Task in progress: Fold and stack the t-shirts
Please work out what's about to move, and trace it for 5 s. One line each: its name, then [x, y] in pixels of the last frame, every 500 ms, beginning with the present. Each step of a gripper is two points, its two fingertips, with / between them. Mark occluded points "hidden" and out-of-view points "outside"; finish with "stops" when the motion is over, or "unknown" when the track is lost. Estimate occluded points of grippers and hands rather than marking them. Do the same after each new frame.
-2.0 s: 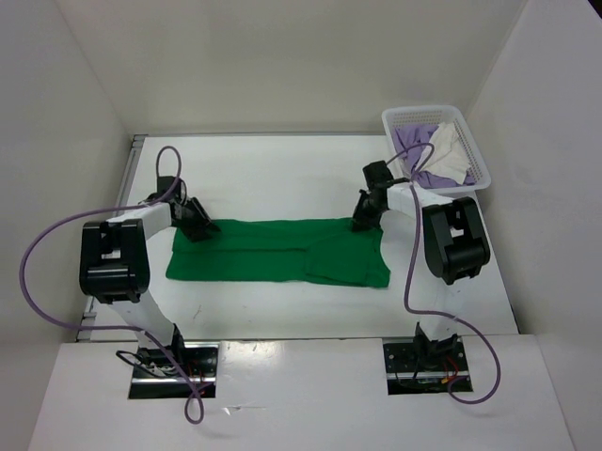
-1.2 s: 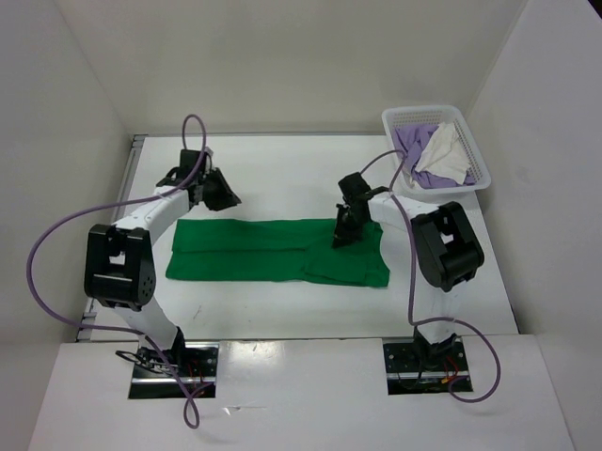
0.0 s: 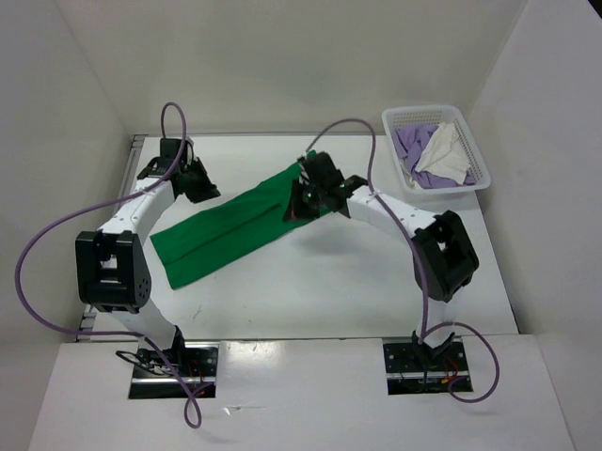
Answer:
green t-shirt: [248, 219] [248, 219] [245, 216] [242, 213] [242, 212] [243, 213] [291, 231] [300, 235] [299, 233] [296, 229] [295, 228]
robot's left gripper: [220, 194]/[220, 194] [225, 203]/[225, 203] [232, 207]/[233, 207] [242, 202]/[245, 201] [240, 203]/[246, 200] [242, 211]/[250, 208] [246, 201]/[255, 198] [266, 182]/[277, 179] [282, 169]/[285, 168] [263, 159]/[272, 155] [241, 210]/[255, 204]
robot's right gripper: [285, 218]/[285, 218] [332, 214]/[332, 214] [330, 193]/[330, 193] [311, 188]/[319, 191] [255, 242]/[266, 247] [258, 233]/[259, 234] [319, 240]/[319, 240] [334, 239]/[339, 241] [334, 236]/[334, 236] [335, 241]/[337, 242] [320, 286]/[330, 289]

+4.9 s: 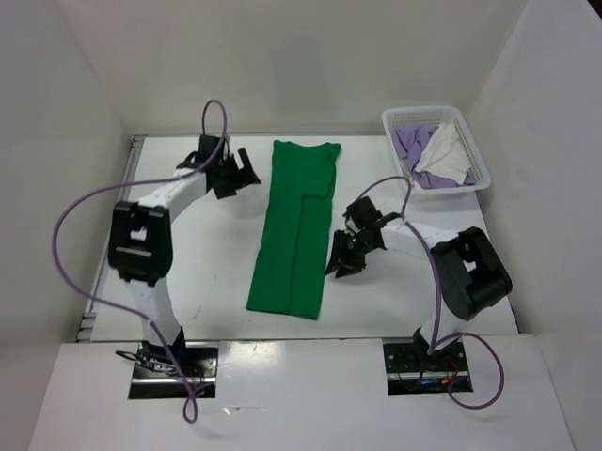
green t-shirt: [295, 228] [295, 228] [300, 227] [300, 227] [301, 224] [302, 205] [303, 199] stops
robot's left gripper: [238, 192]/[259, 183] [240, 267]/[247, 264] [253, 295]/[264, 293] [257, 307]/[265, 306] [259, 311]/[259, 311] [264, 225]/[264, 225] [271, 208]/[271, 208] [266, 206]/[274, 203] [286, 242]/[291, 240] [284, 243]/[288, 241] [284, 237]/[288, 235]
robot's right gripper: [326, 273]/[335, 275] [319, 293]/[319, 293] [325, 289]/[336, 293] [323, 308]/[328, 310] [327, 314]/[327, 314] [340, 232]/[340, 232] [338, 211]/[338, 211] [336, 201]/[339, 202] [316, 214]/[316, 214] [350, 197]/[358, 201] [300, 215]/[300, 215]

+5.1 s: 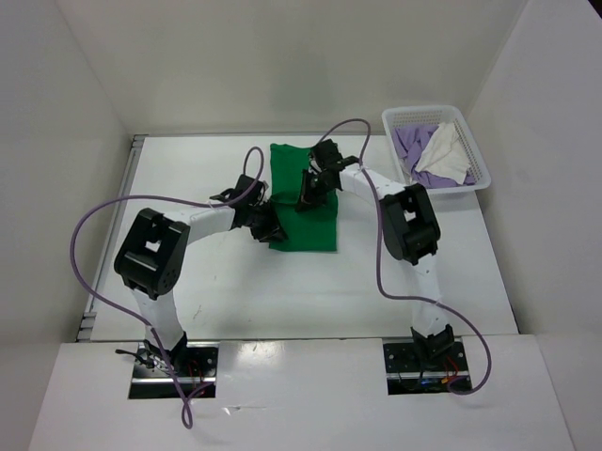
robot's left gripper: [282, 240]/[287, 238] [276, 247]/[283, 244] [261, 244]/[270, 239] [267, 248]/[273, 245] [269, 247]/[269, 247] [257, 270]/[257, 270] [261, 192]/[261, 192] [262, 181]/[270, 176] [272, 179]/[280, 174] [282, 211]/[289, 207] [281, 210]/[288, 206]
robot's right gripper: [296, 210]/[296, 210] [291, 178]/[291, 178] [322, 216]/[322, 216] [327, 241]/[334, 244] [327, 250]/[327, 250] [328, 278]/[328, 278] [324, 180]/[324, 180] [324, 170]/[328, 172] [328, 173]/[328, 173] [296, 188]/[296, 188] [302, 157]/[302, 157]

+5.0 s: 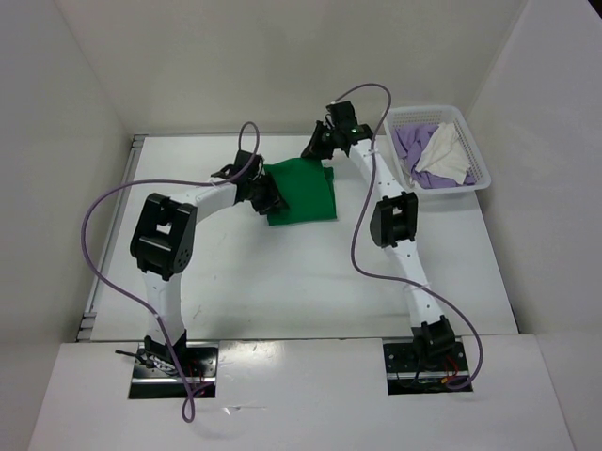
green t-shirt: [299, 192] [299, 192] [299, 192] [300, 191] [301, 191] [288, 177] [228, 160] [166, 161] stops
robot's left gripper: [281, 211]/[288, 207] [282, 156]/[289, 151] [271, 168]/[277, 163] [252, 161]/[267, 150] [260, 207]/[274, 198] [288, 191]/[288, 191] [182, 157]/[184, 154] [165, 193]/[177, 171] [206, 188]/[212, 182] [278, 233]/[289, 228] [279, 236]/[291, 232]
robot's right gripper: [301, 157]/[301, 157] [309, 157]/[309, 157] [323, 170]/[323, 170] [322, 162]/[327, 164] [332, 164]/[344, 169] [337, 202]/[349, 207] [337, 207]/[349, 212] [333, 206]/[347, 212] [349, 163]/[349, 163] [443, 135]/[453, 145] [434, 144]/[437, 146]

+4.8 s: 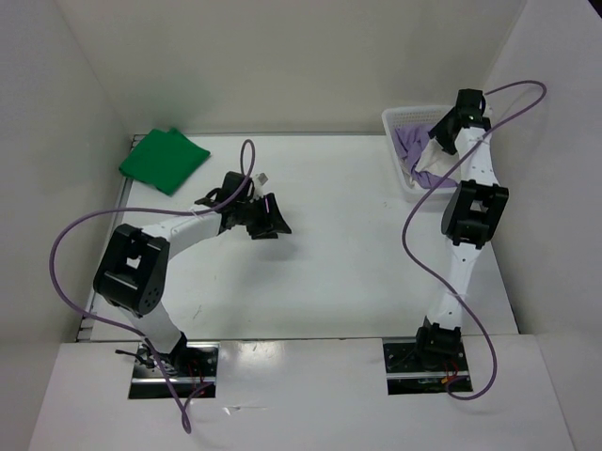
white t-shirt: [445, 154] [445, 154] [444, 156] [395, 136] [322, 147] [275, 225] [273, 258] stops
purple t-shirt: [429, 157] [429, 157] [429, 157] [385, 177] [344, 193] [340, 190] [340, 190] [348, 170] [366, 126] [402, 143] [426, 162]
robot's left gripper: [279, 236]/[291, 231] [280, 234]/[292, 229] [278, 232]/[291, 227] [273, 204]/[286, 198] [216, 189]/[227, 176] [216, 197]/[227, 184] [224, 208]/[238, 196] [227, 218]/[241, 206] [228, 217]/[242, 204] [229, 212]/[243, 201] [222, 215]/[237, 203]
robot's right gripper: [434, 139]/[444, 148] [432, 147]/[432, 147] [429, 158]/[429, 158] [391, 85]/[391, 85] [363, 26]/[363, 26] [251, 131]/[259, 132] [347, 191]/[369, 198] [348, 203]/[352, 204] [381, 99]/[381, 99] [436, 88]/[444, 95] [358, 142]/[362, 143]

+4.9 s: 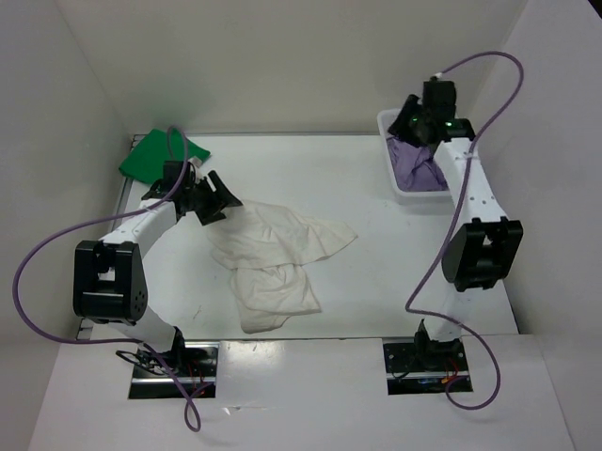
white t-shirt: [273, 258] [273, 258] [273, 258] [274, 258] [282, 219] [288, 153] [280, 154] [269, 206] [258, 224] [254, 222] [259, 206]
robot's left gripper: [225, 215]/[240, 203] [213, 233]/[228, 219] [220, 265]/[233, 253] [226, 260]/[227, 258] [217, 170]/[217, 170] [161, 69]/[161, 69] [130, 64]/[130, 64] [200, 127]/[200, 127] [190, 136]/[190, 136] [193, 149]/[193, 149] [193, 153]/[193, 153]
robot's right gripper: [388, 130]/[398, 136] [310, 216]/[327, 217] [339, 239]/[358, 245] [342, 239]/[343, 239] [341, 161]/[341, 161] [445, 22]/[445, 22] [408, 15]/[408, 15] [311, 99]/[312, 99] [329, 205]/[337, 207] [341, 267]/[362, 276] [335, 182]/[335, 182]

